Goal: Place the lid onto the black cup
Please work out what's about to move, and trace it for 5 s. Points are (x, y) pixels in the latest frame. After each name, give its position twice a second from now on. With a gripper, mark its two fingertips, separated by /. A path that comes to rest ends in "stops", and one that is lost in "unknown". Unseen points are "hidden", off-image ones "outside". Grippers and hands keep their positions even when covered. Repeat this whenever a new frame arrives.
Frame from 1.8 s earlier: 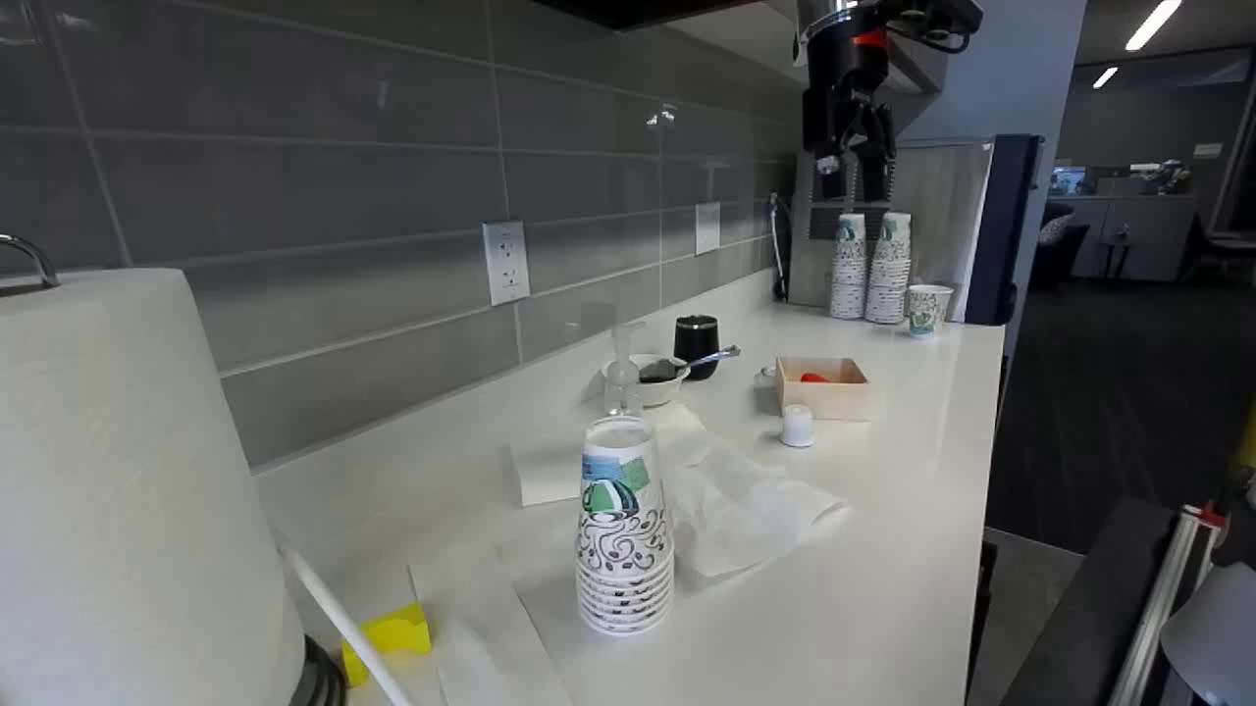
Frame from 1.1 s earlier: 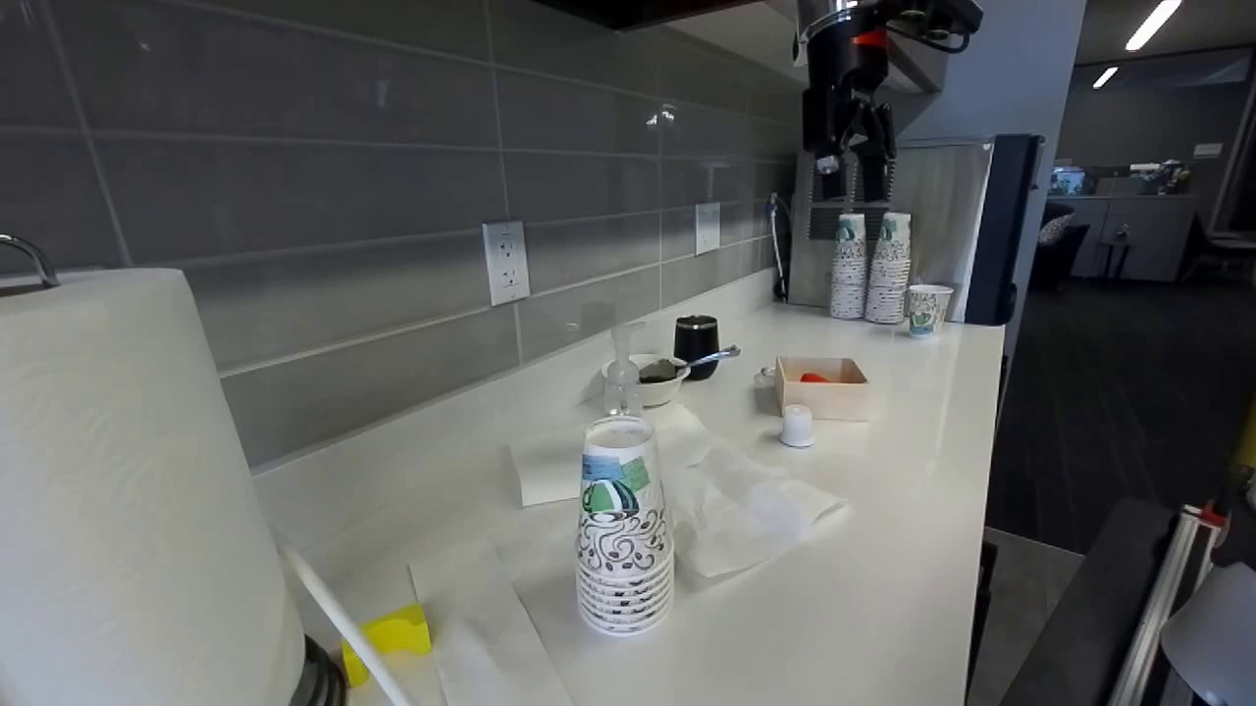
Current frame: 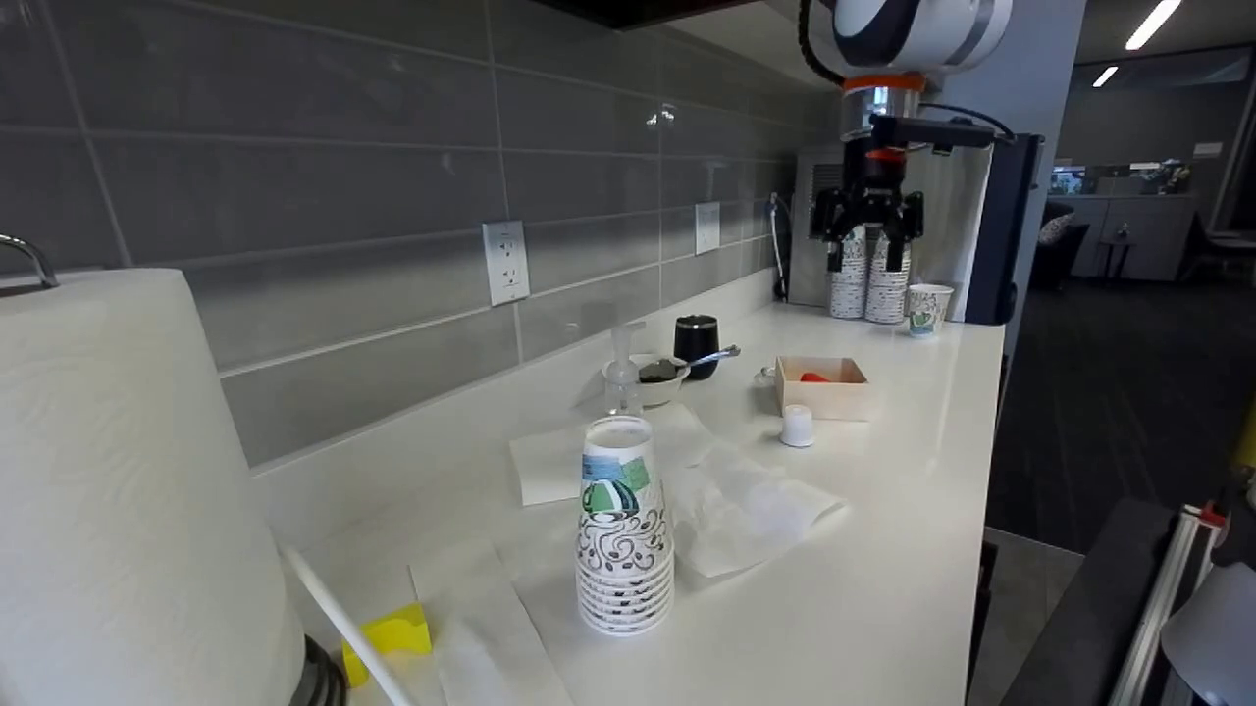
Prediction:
gripper: (892, 271)/(838, 272) (870, 286)/(818, 285) (834, 304)/(787, 304) (825, 340)/(780, 340) (820, 365)/(776, 363) (802, 361)/(759, 357) (788, 366)/(744, 362) (795, 350)/(748, 346) (803, 337)/(755, 334) (808, 353)/(760, 351) (815, 361)/(768, 360)

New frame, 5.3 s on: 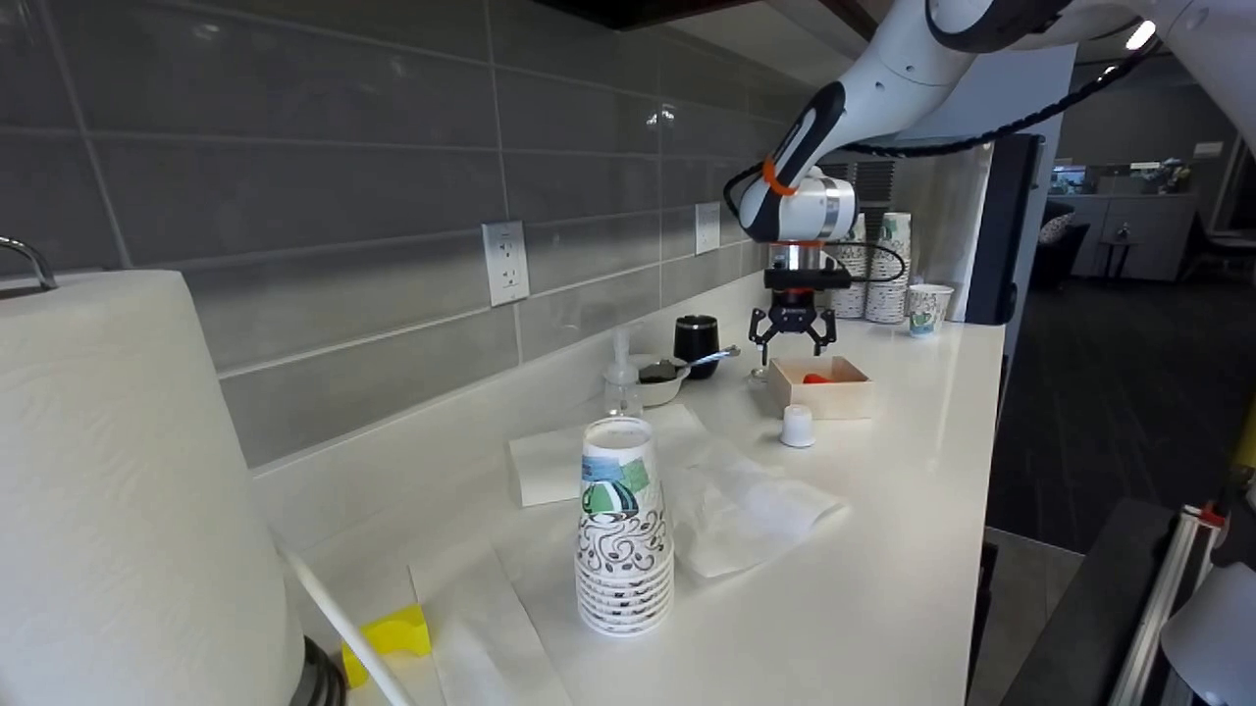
gripper: (815, 365)/(768, 364) (814, 368)/(768, 369) (803, 375)/(779, 376) (794, 369)/(780, 369) (806, 355)/(766, 355) (804, 361)/(758, 361) (803, 365)/(757, 365) (800, 368)/(755, 368) (798, 371)/(753, 371) (784, 374)/(762, 374) (783, 367)/(763, 366)

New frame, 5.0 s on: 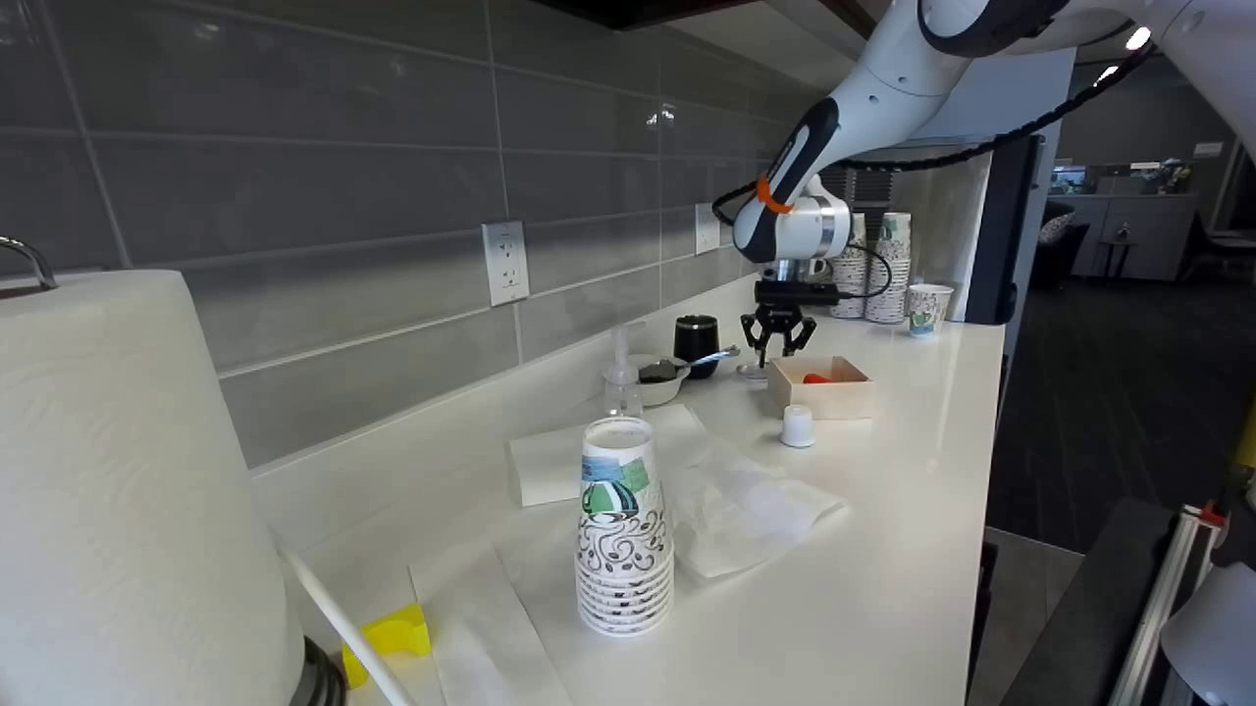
clear plastic lid: (757, 371) (757, 371) (757, 371) (758, 371) (758, 371) (759, 371) (758, 365) (758, 343) (755, 317) (740, 305) (724, 307)
gripper: (783, 367)/(763, 366) (795, 362)/(752, 360) (785, 363)/(741, 361) (779, 363)/(735, 361) (782, 376)/(739, 375) (780, 376)/(739, 375) (778, 374)/(738, 372) (779, 349)/(738, 347) (779, 323)/(738, 321) (760, 308)/(719, 304) (745, 307)/(704, 303)

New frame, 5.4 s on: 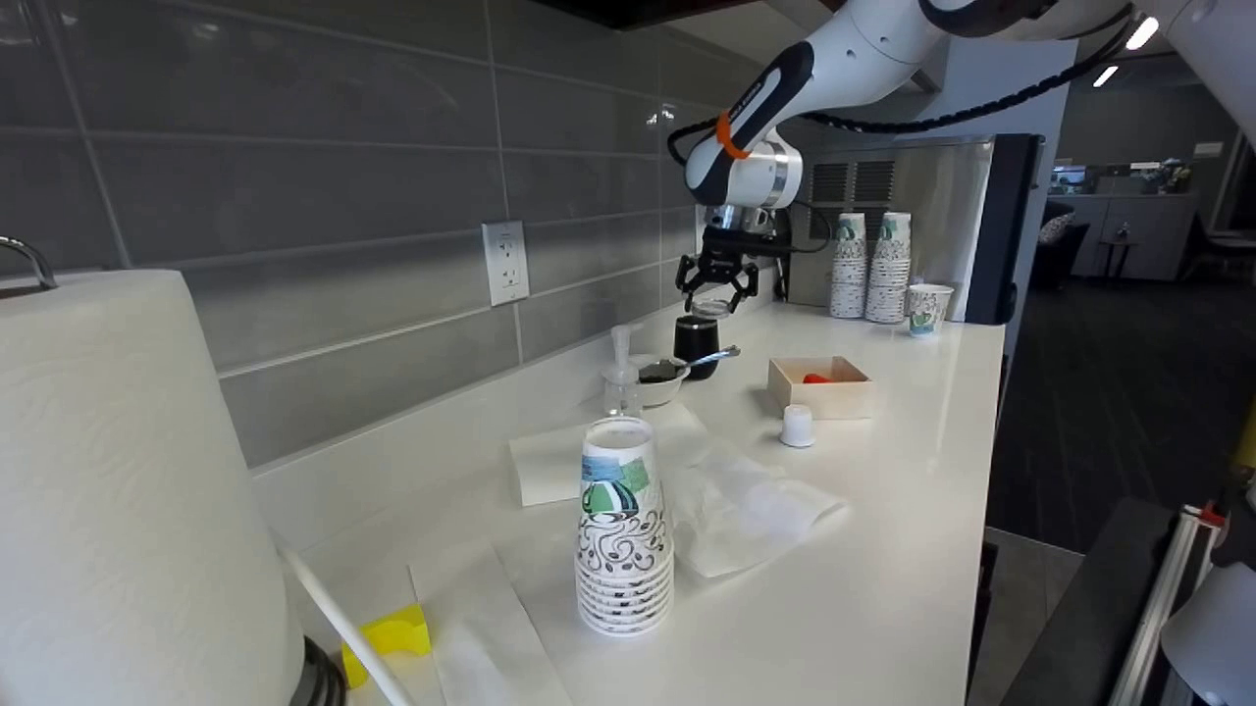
clear plastic lid: (710, 308) (702, 308) (691, 304) (688, 305) (685, 306) (687, 306) (689, 308) (691, 308) (698, 311) (706, 315) (712, 317)
gripper: (730, 314)/(691, 311) (723, 313)/(684, 310) (711, 312)/(672, 308) (705, 312)/(666, 309) (704, 313)/(666, 310) (707, 313)/(668, 311) (709, 314)/(670, 312) (712, 314)/(672, 312) (730, 319)/(691, 316) stops

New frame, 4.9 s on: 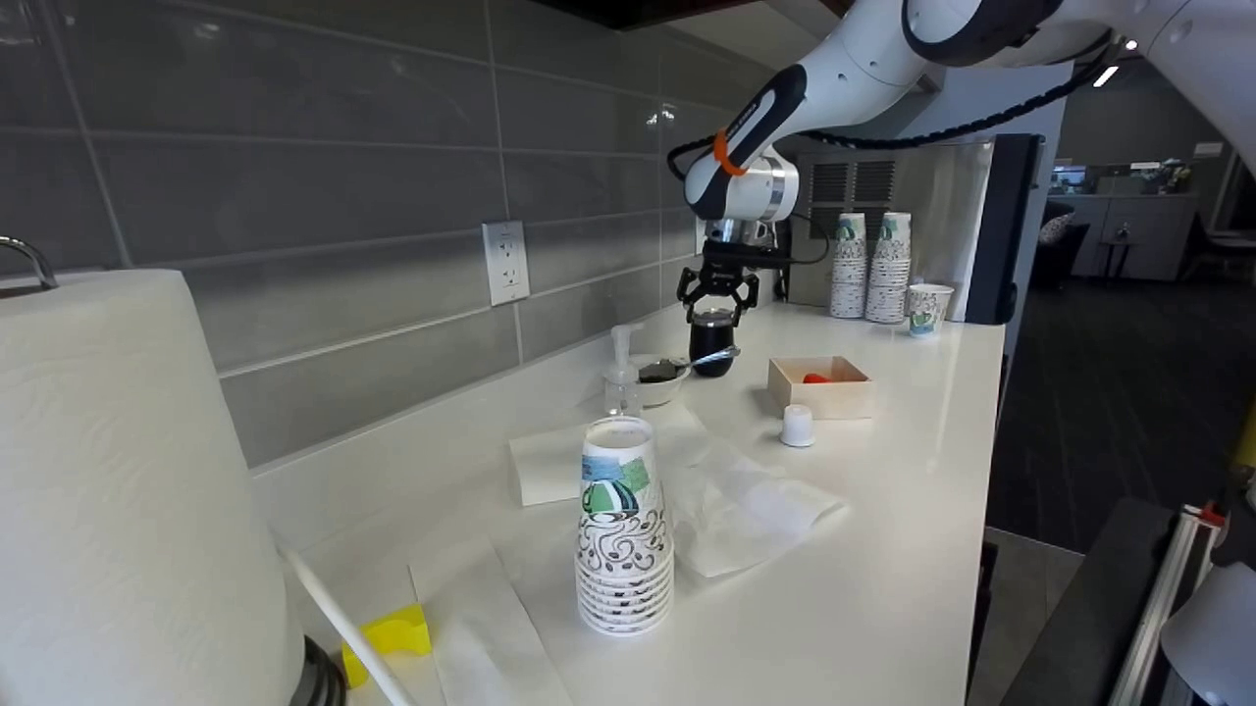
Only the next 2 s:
gripper: (734, 325)/(692, 322) (733, 324)/(691, 321) (729, 311)/(687, 307) (735, 304)/(691, 300) (768, 315)/(722, 313)

